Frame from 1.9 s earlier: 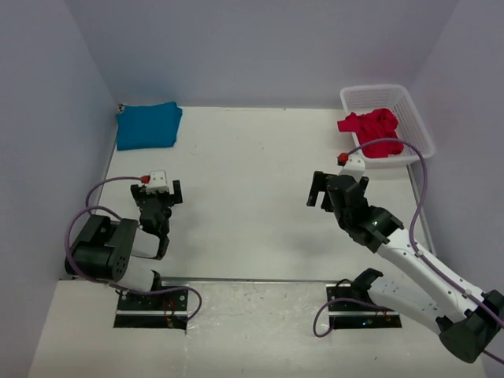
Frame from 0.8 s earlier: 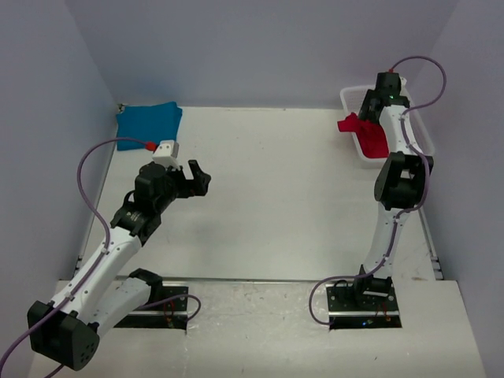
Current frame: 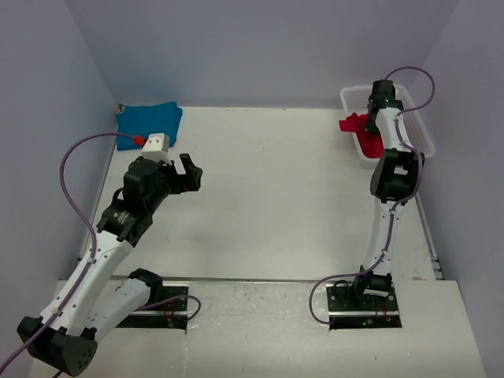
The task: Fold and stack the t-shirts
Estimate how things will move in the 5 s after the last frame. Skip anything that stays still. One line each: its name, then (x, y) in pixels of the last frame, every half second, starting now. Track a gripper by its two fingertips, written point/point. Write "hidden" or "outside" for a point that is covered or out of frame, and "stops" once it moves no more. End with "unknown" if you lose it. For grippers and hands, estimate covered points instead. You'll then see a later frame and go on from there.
red t-shirt: (376, 132) (368, 118) (355, 64) (337, 133) (251, 179) (225, 191) (225, 191) (226, 191) (228, 190) (236, 184) (259, 189)
robot's left gripper: (172, 171)/(200, 170) (174, 179)/(201, 176) (166, 175)/(194, 168) (141, 169)/(170, 158) (134, 170)/(164, 158) (138, 171)/(169, 161) (159, 176)/(185, 170) (162, 175)/(188, 168) (159, 173)/(186, 167) (167, 179)/(189, 175) (186, 180)/(211, 177)
robot's right gripper: (376, 134)/(376, 134) (371, 100)/(371, 100) (384, 24)/(384, 24) (364, 64)/(364, 64) (206, 109)/(232, 91) (273, 157)/(302, 149) (273, 215)/(289, 211) (264, 223)/(278, 220) (256, 211)/(263, 210) (272, 185)/(272, 185) (289, 160)/(289, 160)

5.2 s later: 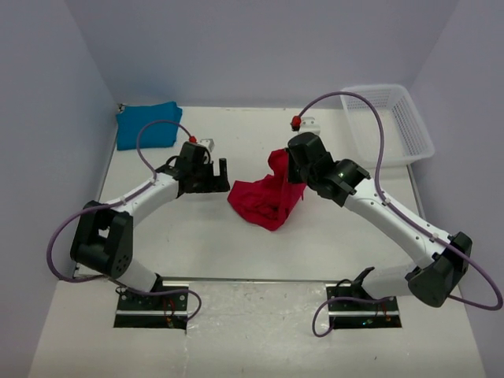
red t-shirt: (271, 195) (271, 198) (271, 198) (270, 198) (263, 186) (256, 174) (261, 183) (261, 190) (258, 184) (256, 178) (256, 175)
robot's left gripper: (204, 189)/(228, 188) (215, 191)/(237, 191) (229, 184)/(242, 185) (236, 183)/(236, 183) (203, 146)/(203, 146) (137, 136)/(137, 136) (107, 136)/(107, 136) (84, 143)/(84, 143) (143, 109)/(143, 109) (157, 123)/(162, 123) (136, 120)/(165, 112)
robot's right gripper: (291, 168)/(291, 168) (291, 178)/(291, 178) (291, 181)/(291, 181) (293, 184)/(293, 184) (311, 156)/(311, 156) (351, 126)/(351, 126) (388, 127)/(388, 127) (415, 153)/(415, 153) (372, 113)/(372, 113) (306, 97)/(314, 96) (319, 126)/(346, 128)

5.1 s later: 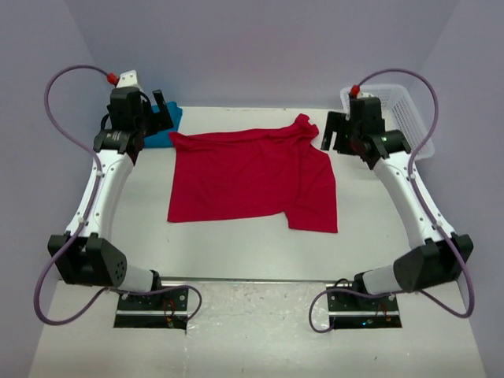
red t-shirt: (256, 175) (256, 175) (256, 175) (256, 175) (256, 175) (256, 175) (255, 174) (255, 174) (255, 174) (254, 171) (252, 159)
robot's left gripper: (139, 126)/(168, 118) (158, 182)/(182, 177) (155, 175)/(179, 169) (149, 167)/(176, 161) (152, 169)/(177, 165) (160, 185)/(183, 181) (157, 211)/(182, 201) (159, 224)/(176, 215) (166, 217)/(168, 215) (167, 213)/(167, 213) (143, 143)/(143, 143)
robot's right gripper: (324, 143)/(348, 147) (321, 209)/(341, 217) (321, 221)/(339, 230) (324, 224)/(338, 232) (330, 228)/(332, 230) (332, 226)/(332, 226) (331, 215)/(331, 215) (329, 214)/(329, 214) (329, 214)/(329, 214) (331, 213)/(331, 213) (353, 143)/(353, 143)

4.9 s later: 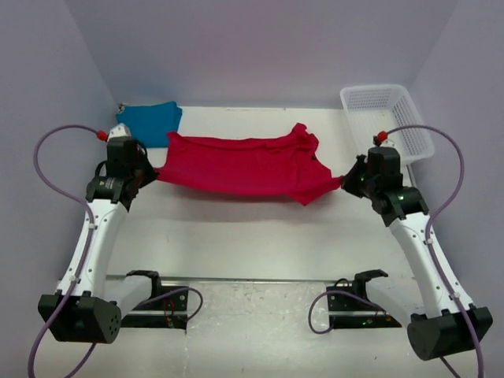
red t-shirt: (250, 165) (263, 156) (269, 155) (243, 137) (258, 123) (265, 151) (270, 180) (268, 185) (257, 167) (247, 152) (241, 140)
robot's left gripper: (152, 171)/(152, 171) (119, 84)/(119, 84) (144, 41)/(144, 41) (138, 18)/(138, 18) (160, 60)/(160, 60) (184, 155)/(184, 155) (180, 196)/(180, 196) (167, 187)/(167, 187) (152, 105)/(152, 105) (98, 59)/(98, 59) (139, 20)/(139, 20)
robot's right gripper: (342, 180)/(342, 180) (386, 102)/(386, 102) (379, 26)/(379, 26) (335, 20)/(335, 20) (338, 68)/(338, 68) (339, 164)/(339, 164) (332, 206)/(332, 206) (334, 201)/(334, 201) (349, 99)/(349, 99) (422, 68)/(422, 68) (329, 15)/(329, 15)

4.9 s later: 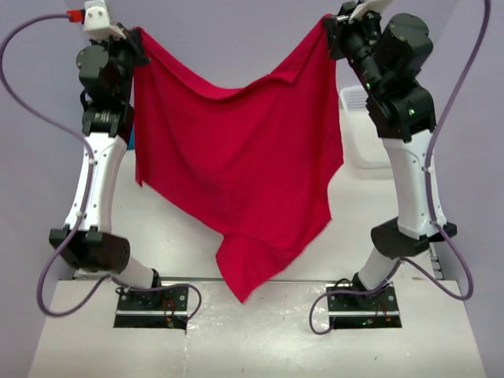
red t-shirt: (239, 154) (256, 63) (259, 130) (267, 182) (270, 193) (272, 192) stops
robot's left gripper: (136, 28)/(136, 28) outside (177, 167)/(177, 167) (179, 204)/(179, 204) (173, 197)/(173, 197) (174, 183)/(174, 183) (177, 181)/(177, 181) (179, 182)/(182, 180) (168, 168)/(193, 158) (178, 192)/(199, 184) (178, 190)/(199, 182)
robot's right gripper: (328, 15)/(328, 15) (361, 3)/(361, 3) (325, 178)/(325, 178) (328, 209)/(328, 209) (332, 215)/(332, 215) (341, 211)/(341, 211) (337, 211)/(337, 211) (336, 204)/(336, 204) (334, 200)/(334, 200) (333, 192)/(333, 192) (338, 187)/(338, 187)

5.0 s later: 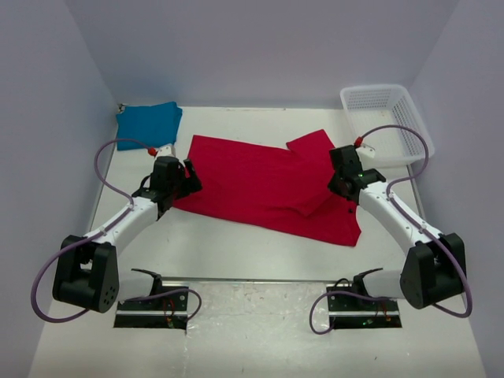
robot's left gripper: (178, 190)/(199, 182) (180, 190)/(201, 183) (181, 189)/(202, 181) (181, 189)/(202, 181) (181, 188)/(202, 181) (181, 187)/(202, 180) (181, 187)/(203, 180) (185, 187)/(205, 181) (193, 192)/(199, 190) (194, 183)/(194, 183) (192, 185)/(192, 185)
robot's right gripper: (338, 187)/(338, 187) (319, 175)/(341, 183) (305, 206)/(313, 208) (299, 211)/(307, 213) (300, 213)/(305, 215) (304, 213)/(304, 213) (290, 179)/(300, 181) (300, 179)/(315, 180) (311, 211)/(311, 211) (307, 218)/(307, 218) (305, 224)/(305, 224)

